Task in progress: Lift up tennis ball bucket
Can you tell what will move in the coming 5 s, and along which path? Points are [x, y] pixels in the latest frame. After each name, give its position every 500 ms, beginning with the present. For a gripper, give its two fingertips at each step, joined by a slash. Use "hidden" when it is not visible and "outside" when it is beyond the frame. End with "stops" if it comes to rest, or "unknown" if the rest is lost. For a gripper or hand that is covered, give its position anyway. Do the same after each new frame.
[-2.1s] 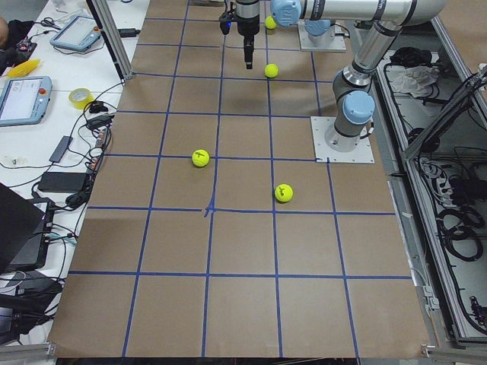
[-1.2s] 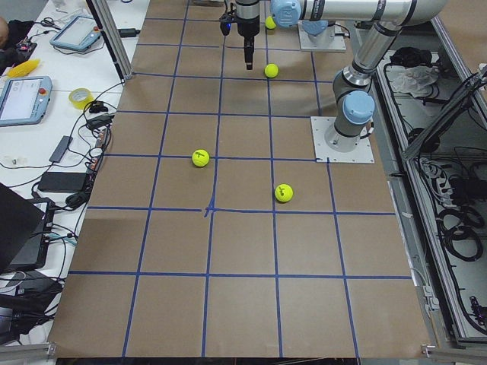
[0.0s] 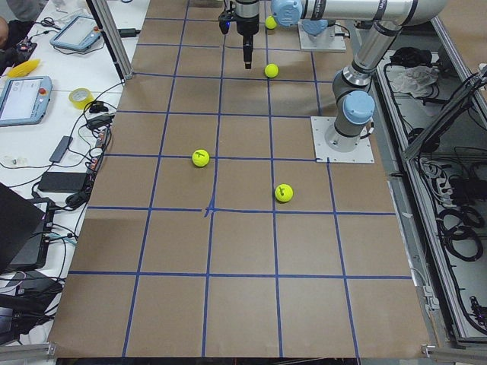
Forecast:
clear tennis ball can: hidden hidden hidden [194, 14] [196, 30] [200, 56] [203, 77] [204, 79] [204, 81] stops
robot's left gripper: [248, 69]/[249, 55] [247, 70]/[247, 56] [244, 75]/[245, 60] [244, 91]/[241, 75] [245, 99]/[241, 82] [246, 101]/[242, 84] [246, 101]/[242, 84] [246, 102]/[242, 84] [246, 102]/[242, 84] [244, 102]/[240, 85] [233, 94]/[230, 74]
robot's right gripper: outside outside outside [183, 15]/[176, 8] [192, 48]/[180, 42] [204, 76]/[189, 72] [211, 86]/[196, 84] [212, 87]/[197, 86] [214, 88]/[197, 87] [210, 76]/[192, 74] [209, 37]/[191, 34]

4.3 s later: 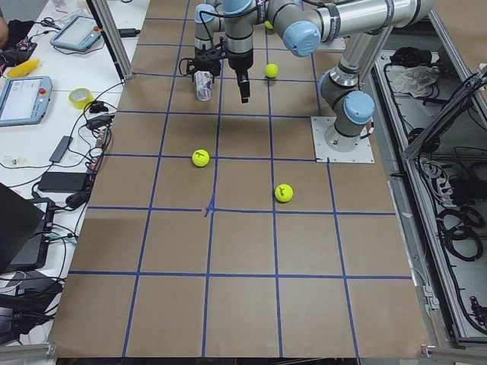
clear tennis ball can: [204, 83] [204, 83] [203, 84] [203, 82] [203, 80] [202, 78] [202, 76] [201, 75] [193, 66] [187, 62] [185, 63]
robot's left gripper: [245, 103]/[241, 85] [239, 98]/[235, 79] [221, 92]/[218, 70] [209, 90]/[208, 69] [204, 98]/[204, 77] [204, 97]/[205, 77] [207, 94]/[206, 75] [209, 89]/[208, 73] [202, 72]/[202, 70] [185, 51]/[184, 50] [190, 57]/[190, 56]
robot's right gripper: [213, 84]/[195, 82] [208, 54]/[190, 51] [212, 12]/[195, 9] outside outside outside outside outside stops

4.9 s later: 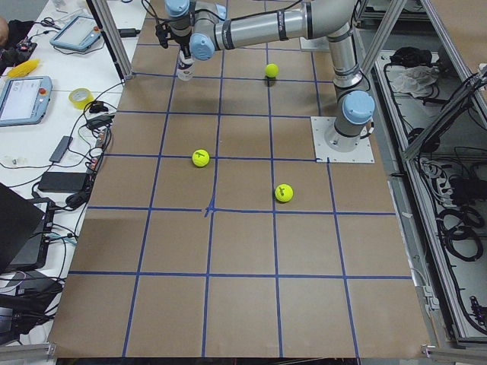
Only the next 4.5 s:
clear tennis ball can: [185, 61] [187, 68] [188, 75] [190, 80] stops
robot's left gripper: [186, 54]/[186, 52] [196, 65]/[197, 64] [194, 68]/[195, 67] [193, 69]/[194, 68] [196, 69]/[199, 63] [196, 59]/[203, 45] [203, 44]/[209, 30] [210, 55]/[213, 40] [223, 64]/[224, 48] [227, 65]/[228, 49]

